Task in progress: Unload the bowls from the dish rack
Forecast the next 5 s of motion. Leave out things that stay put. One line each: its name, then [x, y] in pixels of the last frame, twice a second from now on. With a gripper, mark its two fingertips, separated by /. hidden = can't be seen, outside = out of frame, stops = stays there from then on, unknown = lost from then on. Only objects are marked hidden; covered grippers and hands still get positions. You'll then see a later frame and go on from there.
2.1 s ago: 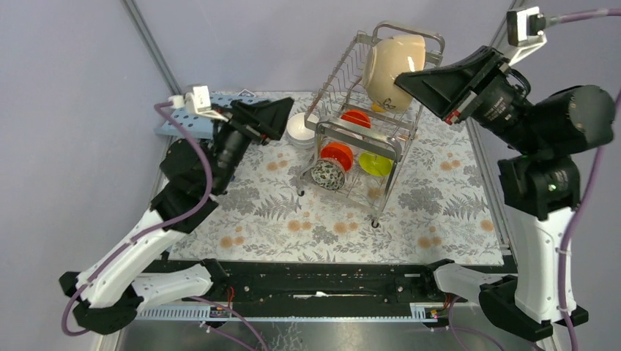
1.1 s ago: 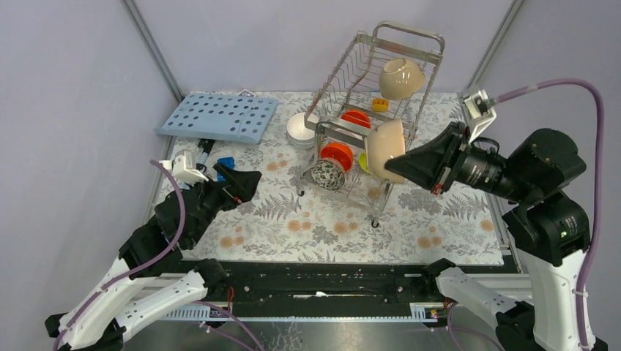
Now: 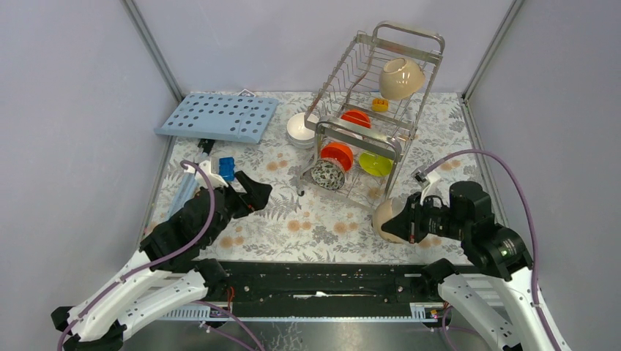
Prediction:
beige bowl: [390, 221] [390, 223] [388, 208] [389, 149] [357, 149] [315, 170] [284, 195] [305, 226] [320, 252] [309, 258] [307, 259]
robot's left gripper: [247, 193]/[270, 186] [256, 199]/[280, 192] [262, 202]/[286, 195] [259, 197]/[283, 190] [250, 184]/[275, 178] [230, 179]/[255, 171] [213, 182]/[239, 172] [233, 190]/[255, 189] [266, 221]/[287, 226] [278, 236]/[295, 244] [285, 244]/[297, 250]
robot's right gripper: [383, 225]/[383, 225] [382, 227]/[382, 227] [382, 216]/[382, 216] [391, 169]/[391, 169] [330, 40]/[330, 40] [239, 132]/[239, 132] [276, 222]/[276, 222] [317, 263]/[317, 263] [320, 274]/[320, 274] [311, 279]/[311, 279] [307, 279]/[307, 279]

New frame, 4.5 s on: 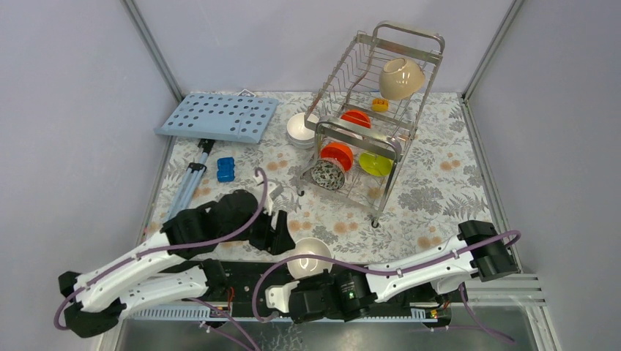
beige bowl: [309, 259] [307, 259] [306, 259] [304, 256] [297, 238] [279, 207] [272, 187] [275, 180] [278, 173] stops
robot's left gripper: [279, 237]/[295, 245] [285, 244]/[296, 250] [292, 249]/[292, 249] [288, 248]/[289, 248] [280, 232]/[280, 232] [254, 200]/[255, 200] [255, 193]/[255, 193] [261, 186]/[261, 185] [265, 179]/[265, 179] [263, 181]/[271, 176] [261, 176]/[279, 164]
robot's right gripper: [310, 279]/[310, 279] [307, 279]/[307, 279] [305, 279]/[305, 279] [300, 287]/[301, 272] [289, 291]/[301, 256] [298, 274]/[320, 247] [304, 275]/[329, 255] [307, 280]/[332, 261] [308, 282]/[332, 261] [309, 280]/[333, 260] [307, 278]/[331, 255]

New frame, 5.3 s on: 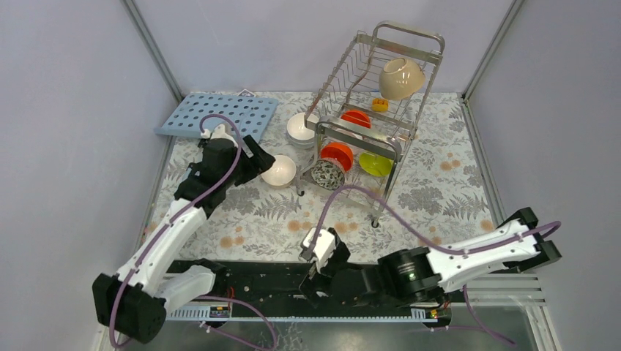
robot's left gripper: [254, 169]/[273, 158] [243, 120]/[262, 110] [287, 53]/[299, 47] [331, 46]/[345, 41] [359, 64]/[374, 59] [368, 64]/[383, 58] [378, 76]/[393, 70] stops
robot's right gripper: [294, 281]/[313, 250] [310, 176]/[345, 142] [373, 36]/[421, 34] [401, 65]/[432, 77] [446, 61]/[456, 84] [437, 60]/[443, 83] [432, 52]/[438, 76] [423, 53]/[429, 77] [420, 58]/[427, 81] [417, 59]/[422, 77] [416, 63]/[418, 75]

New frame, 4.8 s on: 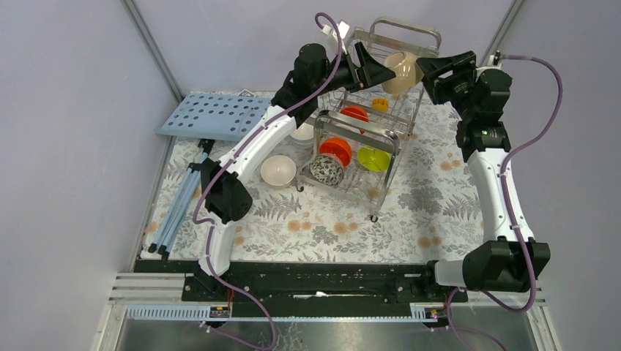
beige bowl with flower motif: [402, 73] [401, 71] [401, 71] [402, 72] [400, 68] [392, 54] [384, 40] [384, 72] [388, 131] [380, 176] [376, 132]
robot's left gripper: [380, 77]/[394, 72] [381, 78]/[395, 73] [381, 78]/[395, 73] [382, 77]/[395, 73] [375, 74]/[389, 68] [360, 51]/[372, 46] [334, 61]/[346, 55] [279, 107]/[287, 101] [261, 169]/[277, 160] [255, 184]/[274, 176] [253, 184]/[274, 176]
robot's right gripper: [417, 59]/[420, 75] [414, 61]/[415, 71] [405, 66]/[405, 75] [407, 66]/[407, 67] [402, 59]/[402, 61] [401, 47]/[400, 48] [395, 23]/[394, 24] [400, 91]/[400, 89] [407, 153]/[407, 151] [389, 196]/[389, 195] [379, 160]/[380, 159]

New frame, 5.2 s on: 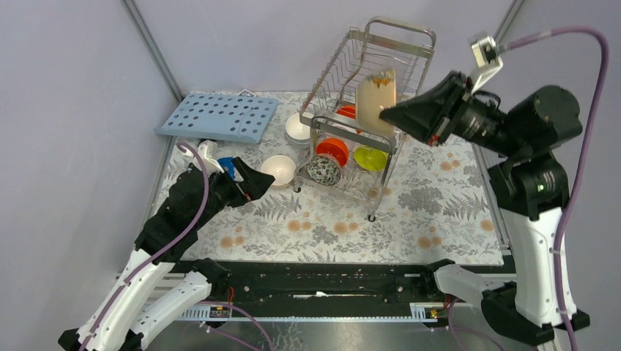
beige bowl with flower motif: [376, 102] [314, 90] [266, 146] [291, 200] [326, 219] [329, 232] [327, 240] [320, 243] [318, 244] stops
robot's left gripper: [251, 184]/[273, 176] [237, 182]/[261, 175] [217, 183]/[241, 171] [210, 183]/[232, 168] [235, 198]/[257, 193] [257, 215]/[276, 215] [262, 213]/[281, 215] [277, 220]/[296, 225] [293, 233]/[306, 240] [297, 235]/[305, 239] [300, 237]/[300, 237]
robot's right gripper: [379, 110]/[379, 109] [314, 79]/[315, 78] [257, 161]/[257, 159] [282, 232]/[283, 229] [319, 246]/[320, 244] [324, 257]/[324, 255] [323, 261]/[323, 259] [318, 265]/[319, 263] [314, 266]/[314, 264] stops

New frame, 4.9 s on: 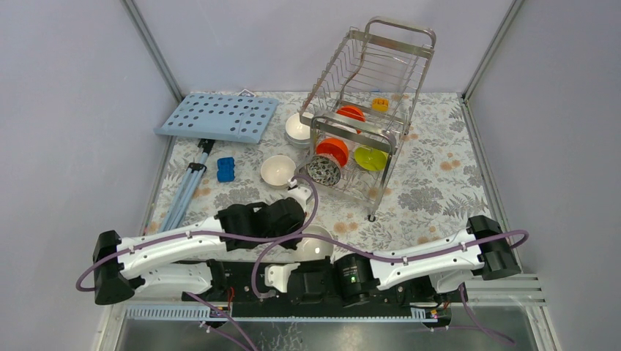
beige bowl with flower motif: [313, 245] [312, 240] [303, 224] [294, 222] [293, 225] [295, 230] [302, 237] [307, 243] [305, 241] [291, 223] [264, 180]
robot's left gripper: [300, 237]/[300, 237] [298, 233]/[298, 234] [285, 220]/[286, 220] [278, 221]/[279, 221] [277, 225]/[277, 224] [280, 230]/[281, 230] [278, 231]/[290, 230] [287, 237]/[295, 237] [292, 240]/[292, 240] [273, 221]/[273, 221] [245, 182]/[245, 182]
robot's right gripper: [310, 266]/[310, 264] [299, 278]/[304, 249] [292, 255]/[314, 233] [310, 225]/[327, 223] [312, 220]/[320, 219] [312, 229]/[316, 228] [324, 238]/[327, 238] [326, 239]/[329, 238] [325, 238]/[327, 238] [314, 237]/[335, 233] [331, 263]/[345, 255]

